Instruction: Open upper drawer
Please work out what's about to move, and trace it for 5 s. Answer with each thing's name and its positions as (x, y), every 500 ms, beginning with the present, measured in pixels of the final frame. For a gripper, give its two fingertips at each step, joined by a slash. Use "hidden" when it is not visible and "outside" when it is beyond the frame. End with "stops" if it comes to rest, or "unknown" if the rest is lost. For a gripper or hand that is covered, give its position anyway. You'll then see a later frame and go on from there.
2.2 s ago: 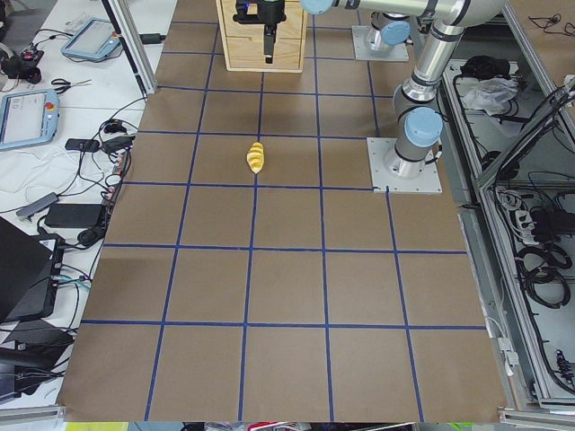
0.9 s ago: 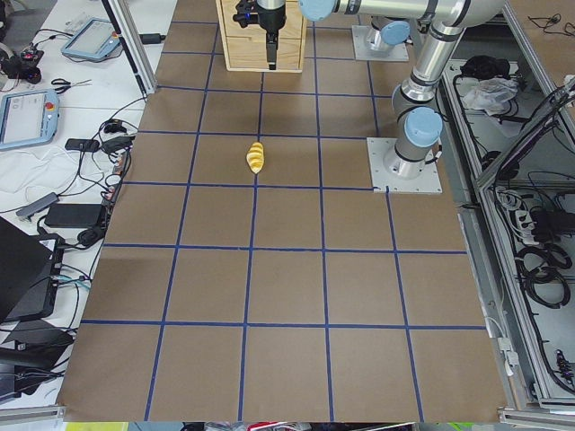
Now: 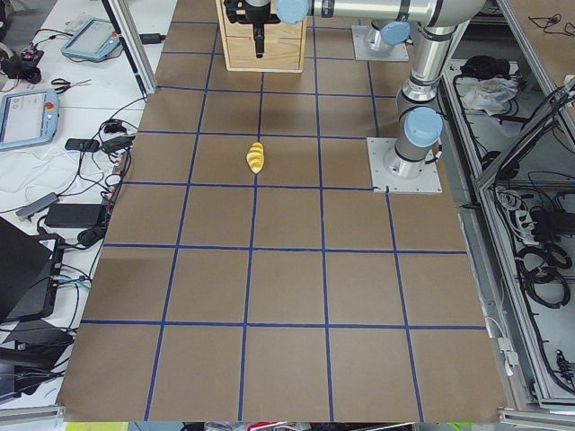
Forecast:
black robot gripper: (260, 57)/(260, 52) (261, 48)/(261, 43) (261, 41)/(261, 37) (261, 41)/(261, 37) (261, 42)/(261, 38) (261, 44)/(261, 40) (261, 46)/(261, 42) (257, 51)/(257, 47) (252, 57)/(252, 52) (247, 62)/(247, 58) (245, 70)/(245, 66)

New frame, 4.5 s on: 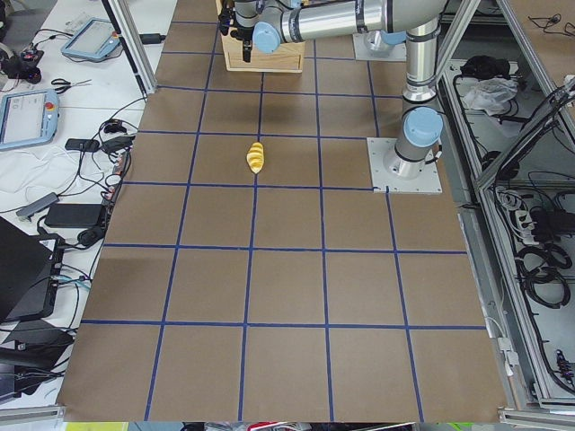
wooden drawer with black handle: (262, 23) (262, 29) (261, 34) (261, 37) stops
black robot gripper: (247, 62)/(247, 57) (245, 70)/(245, 65) (244, 76)/(244, 72) (250, 73)/(249, 69) (256, 70)/(254, 66) (265, 63)/(264, 58) (276, 53)/(276, 49) (279, 54)/(279, 49) (279, 58)/(279, 53) (279, 61)/(279, 56) (273, 61)/(274, 55)

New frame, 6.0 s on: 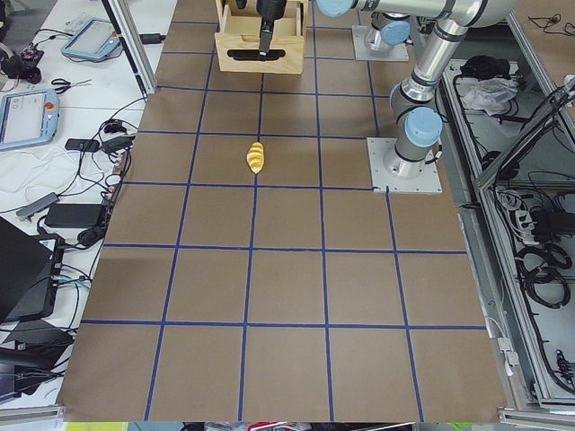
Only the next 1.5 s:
black robot gripper: (262, 60)/(263, 55) (267, 62)/(268, 57) (272, 64)/(272, 58) (277, 66)/(277, 60)

